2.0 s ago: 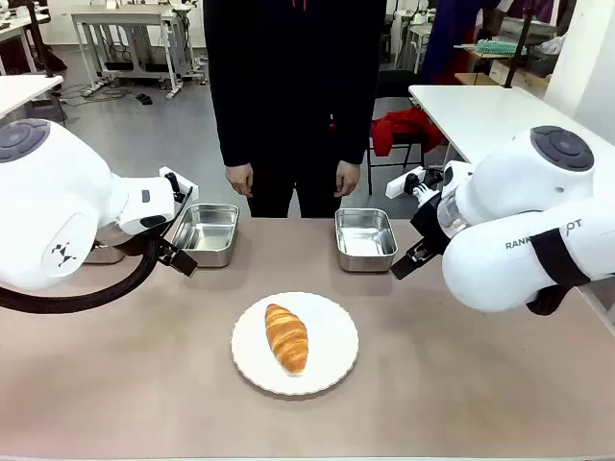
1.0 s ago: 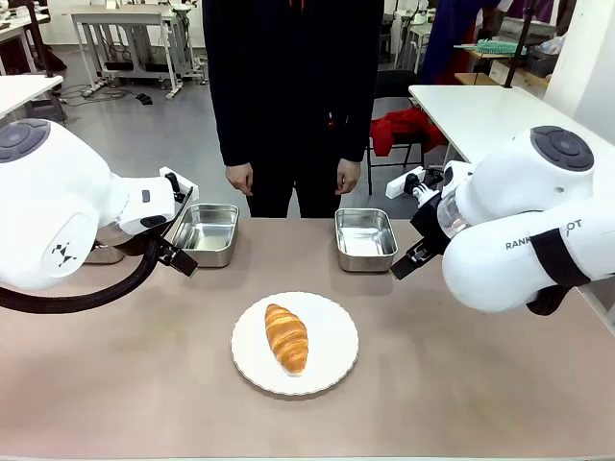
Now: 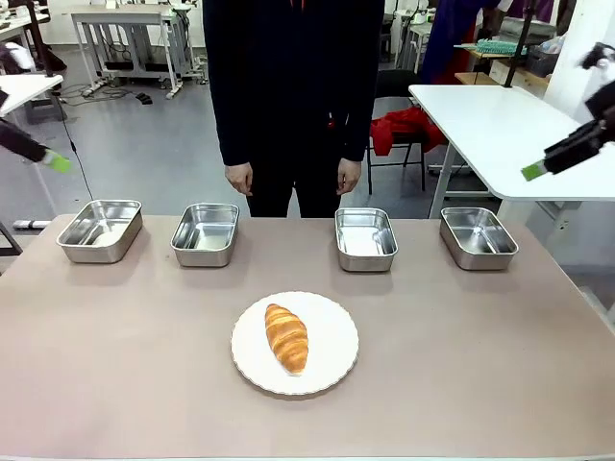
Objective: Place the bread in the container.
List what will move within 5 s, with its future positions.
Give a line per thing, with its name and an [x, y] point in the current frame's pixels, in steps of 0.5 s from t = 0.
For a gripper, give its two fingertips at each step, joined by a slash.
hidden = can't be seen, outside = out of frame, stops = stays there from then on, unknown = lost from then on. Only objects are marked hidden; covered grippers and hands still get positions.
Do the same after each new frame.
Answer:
robot's left gripper: [68, 170]/[51, 155] [45, 174]/[33, 157] [20, 167]/[12, 151] outside outside outside outside stops
robot's right gripper: [550, 160]/[527, 177] [557, 165]/[537, 183] [577, 154]/[562, 169] outside/[613, 153] outside outside outside stops

